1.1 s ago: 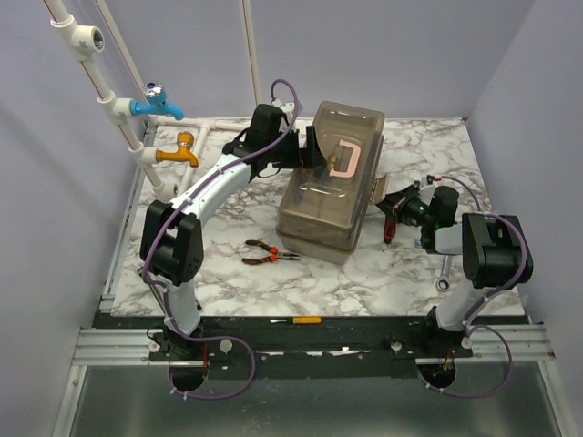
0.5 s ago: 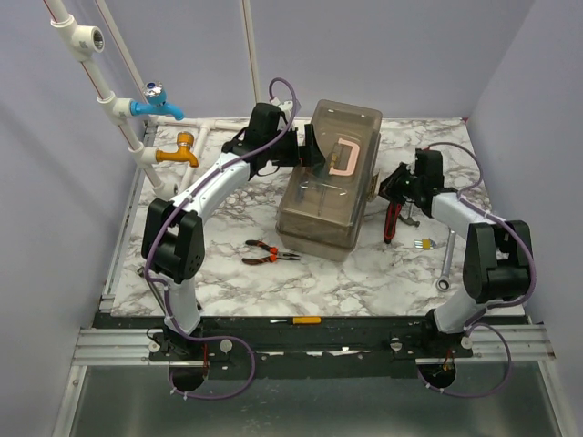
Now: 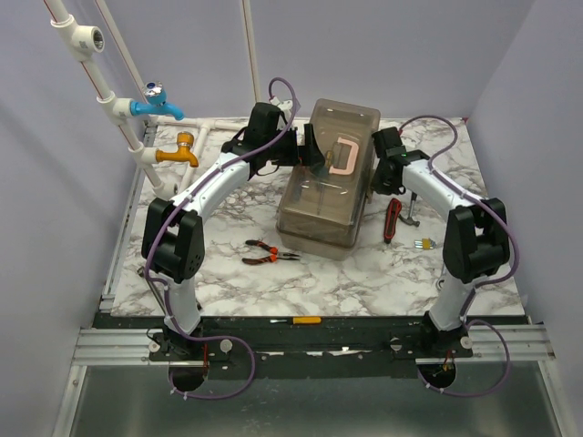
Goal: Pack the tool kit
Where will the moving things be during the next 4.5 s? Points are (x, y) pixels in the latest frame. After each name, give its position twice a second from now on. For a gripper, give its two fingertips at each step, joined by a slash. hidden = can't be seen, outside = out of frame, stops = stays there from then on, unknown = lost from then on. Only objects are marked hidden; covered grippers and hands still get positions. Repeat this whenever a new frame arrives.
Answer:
translucent brown toolbox with pink handle: (328, 178) (324, 176) (320, 174) stops
robot's left gripper: (299, 159)/(324, 159) (299, 159)/(324, 159) (291, 150)/(316, 149) (283, 151)/(311, 153) (221, 178)/(252, 174) (204, 203)/(233, 197) (187, 192)/(220, 191) (180, 201)/(212, 201) (177, 195)/(210, 194) (178, 196)/(210, 195)
robot's right gripper: (378, 192)/(378, 192) (373, 188)/(373, 188) (349, 200)/(349, 200) (374, 163)/(375, 163) (392, 155)/(422, 166) (399, 174)/(429, 183) (399, 187)/(428, 191) (392, 206)/(421, 209) (397, 198)/(426, 204) (397, 198)/(426, 204)

